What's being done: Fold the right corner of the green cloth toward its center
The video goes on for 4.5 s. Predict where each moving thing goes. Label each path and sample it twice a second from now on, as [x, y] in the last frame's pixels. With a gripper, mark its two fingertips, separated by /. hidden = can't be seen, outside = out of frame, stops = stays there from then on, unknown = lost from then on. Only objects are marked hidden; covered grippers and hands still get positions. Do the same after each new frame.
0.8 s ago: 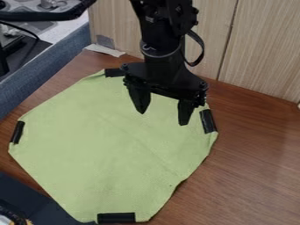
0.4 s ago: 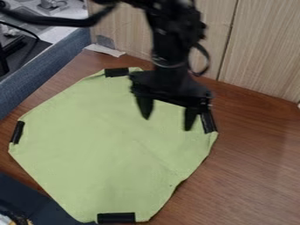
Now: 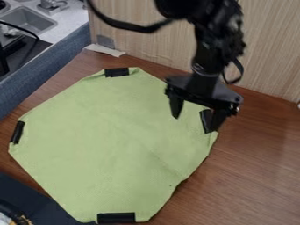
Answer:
green cloth with black taped corners: [112, 142] [113, 143] [115, 143] [118, 146] [118, 146] [109, 147] [99, 148] stops
black robot gripper: [176, 118]/[212, 132] [190, 127]/[220, 136] [201, 132]/[219, 136] [205, 136]/[216, 138] [203, 122]/[212, 124] [153, 124]/[162, 126] [103, 125]/[112, 128] [92, 144]/[100, 148] [83, 143]/[105, 150] [77, 137]/[109, 147]

